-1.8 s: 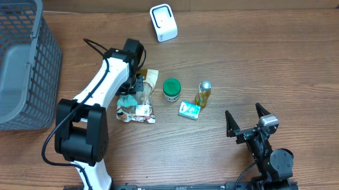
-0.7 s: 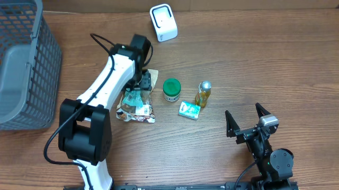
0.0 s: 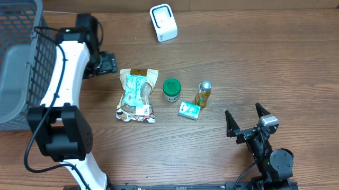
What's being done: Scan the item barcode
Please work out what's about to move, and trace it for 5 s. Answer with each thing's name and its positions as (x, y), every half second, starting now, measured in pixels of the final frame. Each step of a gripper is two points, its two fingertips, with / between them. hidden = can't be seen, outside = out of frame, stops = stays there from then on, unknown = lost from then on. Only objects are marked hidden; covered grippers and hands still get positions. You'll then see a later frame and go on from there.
robot's left gripper: (89, 77)/(113, 72) (77, 80)/(102, 71) stops
robot's right gripper: (228, 112)/(255, 104) (228, 112)/(255, 104) (229, 110)/(256, 102) (230, 111)/(256, 102) (242, 84)/(274, 80) (221, 76)/(242, 76) (204, 84)/(226, 83) (194, 86)/(219, 84) (195, 89)/(218, 87) (194, 87)/(217, 85) (199, 88)/(214, 86)

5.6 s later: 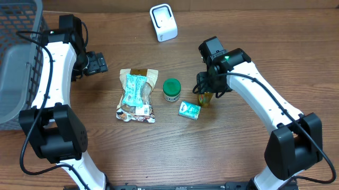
yellow bottle with silver cap: (206, 93) (206, 93) (206, 93) (206, 93) (206, 93) (207, 94) (206, 91) (195, 90) (190, 99) (188, 101) (188, 102)
robot's right gripper: (202, 90)/(218, 88) (203, 91)/(219, 89) (202, 92)/(219, 90) (202, 92)/(217, 91) (202, 92)/(217, 91) (203, 92)/(214, 91) (208, 83)/(216, 83) (202, 89)/(205, 89) (201, 95)/(203, 94) stops

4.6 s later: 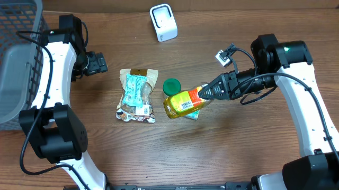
yellow bottle with silver cap: (188, 101) (188, 102) (187, 71) (176, 23) (164, 10) (164, 5) (164, 5) (167, 4) hidden (257, 64) (262, 89)
robot's right gripper: (202, 95)/(203, 95) (202, 96)/(203, 96) (198, 70)/(201, 68) (183, 17)/(191, 14) (168, 20)/(173, 15) (164, 12)/(168, 6) (165, 10)/(169, 4) (170, 5)/outside (227, 7)/(237, 4) (265, 68)/(273, 70) (262, 85)/(269, 87)

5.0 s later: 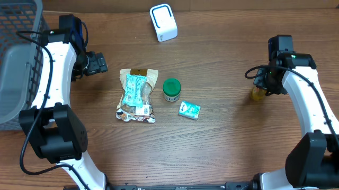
robot's right gripper: (262, 85)/(269, 87) (261, 85)/(270, 88) (259, 82)/(272, 87) (262, 45)/(277, 50) (217, 69)/(231, 71) (194, 95)/(208, 95) (196, 115)/(207, 114) (198, 116)/(200, 116) (192, 118)/(192, 118) (192, 126)/(192, 126) (195, 119)/(195, 119)

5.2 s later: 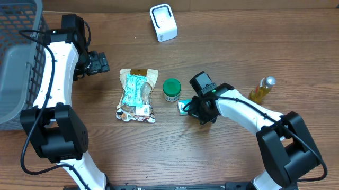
small teal tissue pack: (189, 107) (187, 104) (187, 104) (187, 104) (186, 104) (186, 103) (187, 103) (187, 103) (198, 101) stops
robot's right gripper: (196, 116)/(196, 116) (201, 103)/(202, 103) (202, 106)/(203, 107) (197, 106)/(197, 106) (193, 96)/(194, 96) (197, 104)/(197, 104) (190, 95)/(193, 96) (186, 107)/(191, 108) (204, 105)/(209, 106) (191, 93)/(199, 92) (193, 101)/(201, 99)

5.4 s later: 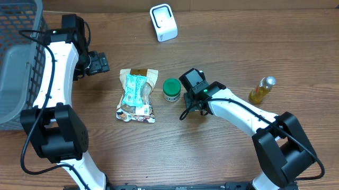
robot's right gripper: (193, 101)/(201, 99) (193, 100)/(199, 98) (194, 101)/(199, 100) (192, 102)/(197, 100) (192, 104)/(198, 102) (193, 104)/(199, 103) (203, 105)/(209, 102) (202, 102)/(210, 98) (202, 104)/(210, 101) (205, 105)/(212, 101) (210, 104)/(211, 104)

